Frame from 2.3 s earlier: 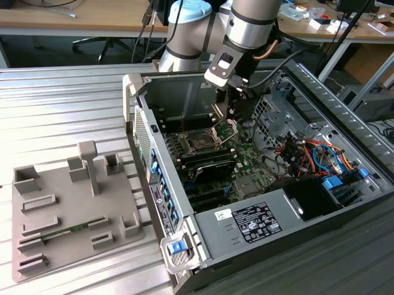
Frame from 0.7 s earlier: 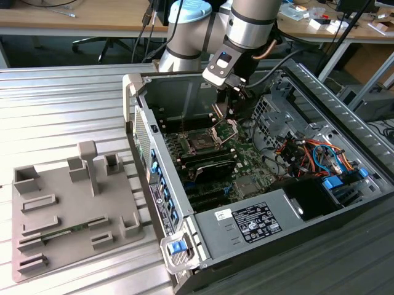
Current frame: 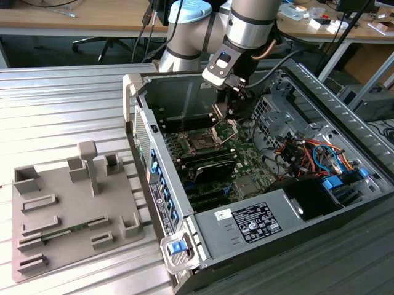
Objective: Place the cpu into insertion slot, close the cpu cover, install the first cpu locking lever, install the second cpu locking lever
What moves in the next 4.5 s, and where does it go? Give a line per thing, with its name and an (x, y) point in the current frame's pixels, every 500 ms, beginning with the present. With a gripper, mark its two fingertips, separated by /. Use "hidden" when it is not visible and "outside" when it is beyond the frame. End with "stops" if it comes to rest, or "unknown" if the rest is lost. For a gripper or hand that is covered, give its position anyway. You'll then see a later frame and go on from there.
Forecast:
silver CPU chip: (222, 109) (221, 109) (220, 111) (220, 112) (220, 112) (217, 119) (216, 122) stops
gripper: (230, 115)/(221, 102) (229, 115)/(221, 102) (228, 117)/(220, 104) (228, 118)/(220, 105) (228, 118)/(219, 105) (227, 121)/(218, 108) (224, 127)/(216, 114) stops

